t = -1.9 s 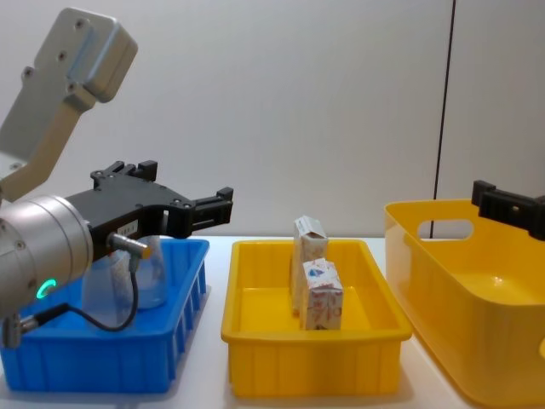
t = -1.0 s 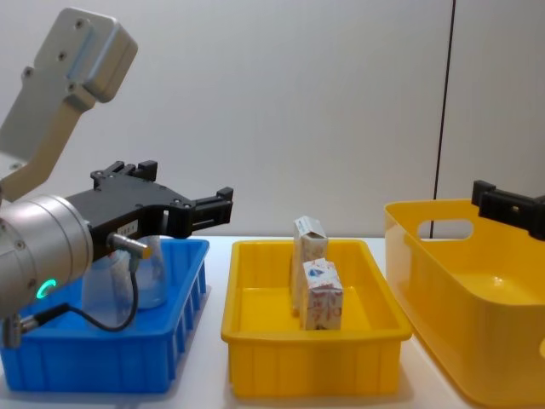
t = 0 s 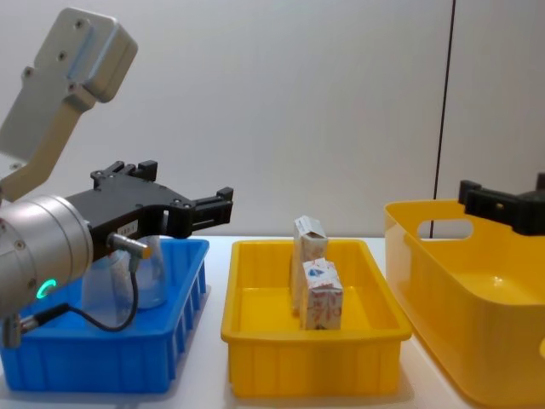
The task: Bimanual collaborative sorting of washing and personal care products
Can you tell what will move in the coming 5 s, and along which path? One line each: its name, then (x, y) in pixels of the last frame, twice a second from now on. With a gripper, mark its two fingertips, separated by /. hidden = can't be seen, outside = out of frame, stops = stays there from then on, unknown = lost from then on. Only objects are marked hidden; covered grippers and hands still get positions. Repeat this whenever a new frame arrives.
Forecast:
white carton with red pattern: (321, 300) (321, 300) (321, 300) (321, 300) (321, 300) (321, 300) (321, 300) (321, 300) (323, 288) (343, 235) (405, 188)
right gripper: (466, 191)/(542, 183) (407, 194)/(482, 186) (359, 203)/(430, 196) (318, 216)/(386, 211) (297, 231)/(363, 226) (289, 249)/(354, 242) (280, 267)/(346, 258) (291, 274)/(339, 267) (304, 255)/(332, 251) (327, 187)/(355, 184) (390, 129)/(418, 127)

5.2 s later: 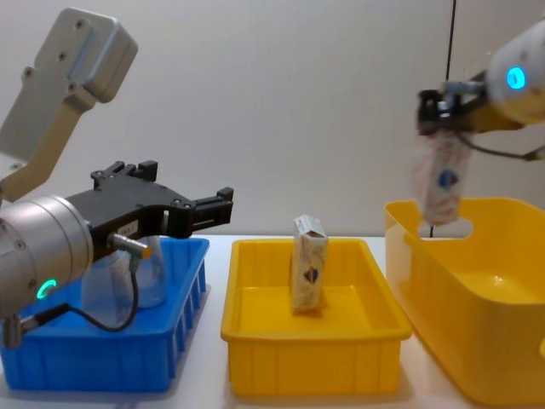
white carton with red pattern: (441, 171) (520, 181) (530, 251) (542, 348) stops
light blue and white tube: (108, 273) (108, 273) (108, 273) (108, 273) (108, 273) (108, 273) (108, 273) (108, 273) (108, 273) (110, 273) (118, 267)
left gripper: (151, 169)/(227, 197) (151, 169)/(227, 197) (151, 169)/(227, 197) (151, 169)/(227, 197) (151, 169)/(227, 197) (139, 170)/(216, 197) (108, 178)/(187, 201) (74, 195)/(155, 212) (75, 227)/(150, 236) (93, 242)/(147, 248) (115, 240)/(138, 243)
right gripper: (425, 109)/(453, 107) (507, 118)/(537, 116) (506, 132)/(543, 128) (492, 129)/(543, 124) (473, 146)/(543, 129) (463, 164)/(541, 137) (459, 172)/(537, 143) stops

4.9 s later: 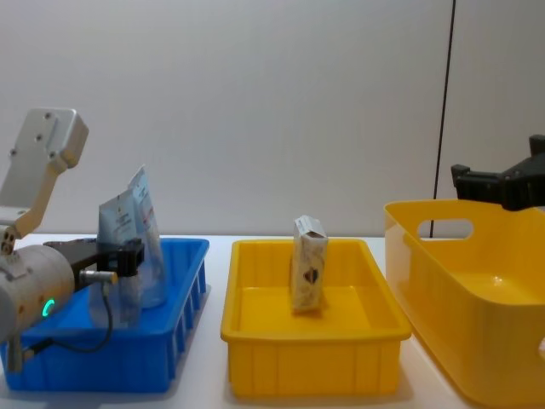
light blue and white tube: (116, 273) (129, 245) (163, 175) (223, 112) (263, 93) (286, 85) (292, 83) (293, 82) (292, 82) (288, 82) (308, 77)
left gripper: (113, 247)/(136, 251) (121, 210)/(145, 215) (153, 141)/(177, 146) (216, 78)/(238, 81) (256, 55)/(278, 57) (278, 45)/(300, 47) (285, 43)/(307, 45) (286, 42)/(308, 44) (284, 41)/(313, 43) (278, 39)/(320, 42) (268, 37)/(330, 43)
right gripper: (457, 176)/(535, 146) (457, 176)/(535, 146) (456, 176)/(533, 146) (422, 178)/(495, 147) (385, 176)/(451, 141) (361, 162)/(419, 125) (336, 144)/(391, 107) (306, 133)/(355, 99) (290, 125)/(329, 98) (282, 120)/(309, 102) (302, 114)/(325, 99)

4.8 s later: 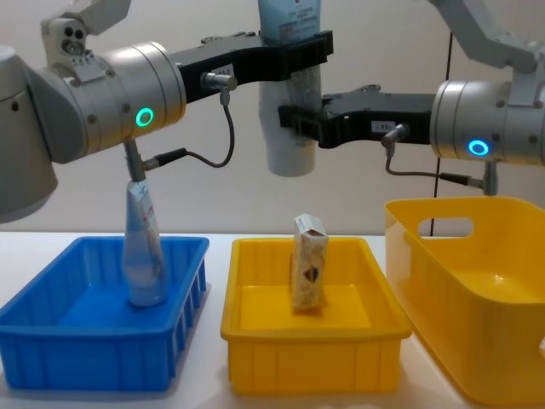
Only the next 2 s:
light blue and white tube: (290, 79) (334, 74) (414, 84) (482, 118) (477, 214)
right gripper: (284, 116)/(308, 101) (328, 111)/(351, 98) (407, 118)/(431, 108) (470, 139)/(497, 129) (491, 156)/(534, 144)

